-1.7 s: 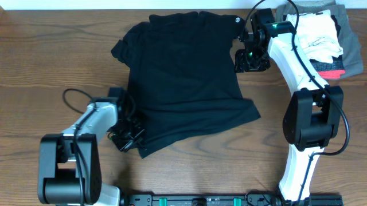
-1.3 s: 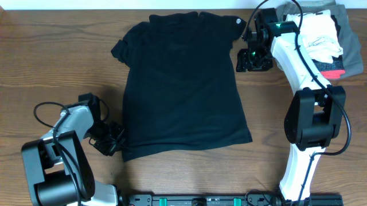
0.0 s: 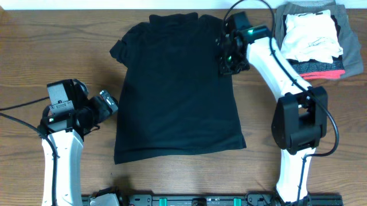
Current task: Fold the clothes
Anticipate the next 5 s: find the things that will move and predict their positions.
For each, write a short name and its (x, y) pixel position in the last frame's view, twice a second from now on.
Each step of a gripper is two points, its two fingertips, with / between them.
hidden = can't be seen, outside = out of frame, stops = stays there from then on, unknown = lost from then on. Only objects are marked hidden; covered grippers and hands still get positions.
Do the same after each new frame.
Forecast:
black t-shirt: (179, 87) (180, 87) (181, 87) (195, 82) (198, 81) (198, 81) (197, 81) (183, 84) (161, 89) (149, 92) (149, 92)
robot's left gripper: (94, 115)/(116, 99) (88, 98)/(109, 83) (89, 72)/(112, 61) (103, 60)/(126, 52) (103, 45)/(121, 40) (116, 47)/(124, 45) (121, 54)/(121, 54) (87, 75)/(87, 75) (70, 95)/(71, 95) (51, 115)/(65, 95) (24, 90)/(40, 66)
robot's right gripper: (222, 75)/(222, 75) (226, 107)/(226, 107) (229, 111)/(230, 112) (246, 91)/(253, 93) (240, 68)/(256, 69) (239, 63)/(256, 63) (239, 64)/(256, 63) (235, 63)/(252, 62) (226, 91)/(242, 90) (228, 89)/(228, 89) (227, 91)/(227, 91)

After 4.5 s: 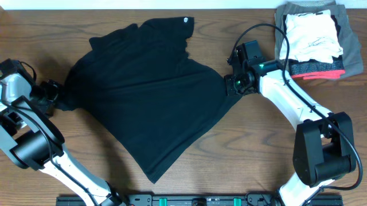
black t-shirt: (149, 92) (149, 92) (156, 91) (164, 90) (171, 89) (171, 89) (171, 89) (171, 89) (171, 89) (176, 86) (186, 82)
robot's left gripper: (51, 115)/(65, 95) (24, 90)/(40, 66) (33, 70)/(57, 51) (41, 65)/(67, 50) (51, 58)/(79, 47) (81, 84)/(101, 78) (84, 96)/(103, 88) (83, 93)/(102, 86) (83, 92)/(102, 84) (82, 91)/(101, 83) (79, 76)/(102, 67)
robot's right gripper: (228, 89)/(228, 89) (227, 91)/(227, 91) (226, 96)/(226, 96) (243, 94)/(243, 94) (260, 80)/(265, 81) (231, 47)/(251, 47) (229, 80)/(235, 80) (242, 91)/(242, 91) (248, 90)/(248, 90) (251, 69)/(251, 69) (266, 55)/(268, 56)

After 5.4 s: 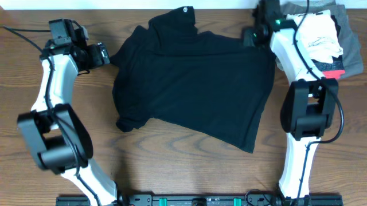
black t-shirt: (193, 79) (193, 79) (190, 80) (184, 81) (175, 83) (161, 85) stops
robot's left gripper: (86, 64)/(109, 57) (102, 63)/(120, 58) (114, 60)/(125, 58) (113, 63)/(114, 63) (83, 74)/(84, 74) (50, 92)/(73, 78) (32, 78)/(60, 60) (65, 117)/(92, 97) (86, 150)/(108, 129) (92, 161)/(109, 139) (98, 144)/(99, 144)
robot's right gripper: (238, 36)/(253, 37) (220, 34)/(234, 32) (219, 36)/(233, 35) (219, 40)/(233, 38) (219, 40)/(234, 38) (218, 46)/(236, 44) (232, 54)/(248, 53) (227, 88)/(243, 86) (217, 114)/(231, 112) stops

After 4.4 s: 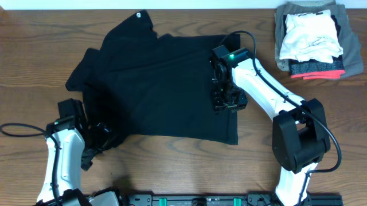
robot's left gripper: (92, 161)/(111, 139) (96, 152)/(103, 142) (97, 141)/(98, 141) stops
robot's right gripper: (216, 113)/(231, 111) (218, 112)/(232, 111) (218, 117)/(232, 115) (222, 133)/(232, 132) (223, 137)/(234, 136) (224, 135)/(243, 135) (228, 138)/(246, 138) (229, 141)/(243, 142) (224, 141)/(235, 141) (227, 143)/(239, 144) (234, 144)/(234, 144)

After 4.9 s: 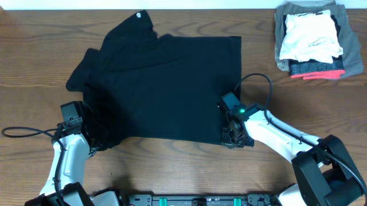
black t-shirt: (161, 88) (162, 84) (166, 88) (165, 81) stops
robot's left gripper: (97, 140)/(98, 140) (92, 137)/(93, 137) (85, 137)/(85, 136) (81, 116)/(82, 115) (98, 97)/(98, 96) (104, 87)/(104, 87) (102, 85)/(102, 84) (87, 83)/(110, 69) (77, 60)/(105, 49) (90, 41)/(118, 36) (113, 17)/(139, 18)
robot's right gripper: (232, 143)/(232, 143) (253, 125)/(253, 125) (262, 123)/(262, 123) (259, 103)/(259, 103) (255, 99)/(255, 99) (252, 90)/(252, 90) (249, 88)/(251, 89) (239, 73)/(258, 77) (238, 48)/(263, 47) (238, 45)/(260, 43) (228, 55)/(246, 52)

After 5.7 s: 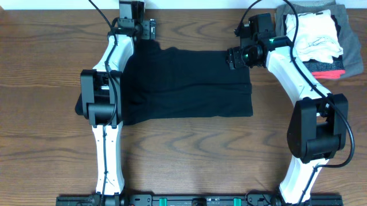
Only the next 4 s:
robot's left gripper: (129, 23)/(151, 25) (130, 25)/(151, 27) (134, 27)/(149, 29) (140, 27)/(142, 27) (130, 19)/(131, 19) (129, 32)/(130, 32) (129, 37)/(130, 37) (129, 42)/(130, 42) (129, 49)/(130, 49)
robot's right gripper: (227, 60)/(243, 58) (221, 62)/(237, 59) (221, 64)/(238, 60) (221, 63)/(237, 60) (223, 61)/(239, 58) (232, 54)/(246, 52) (238, 52)/(249, 51) (238, 53)/(249, 52) (240, 52)/(245, 51)

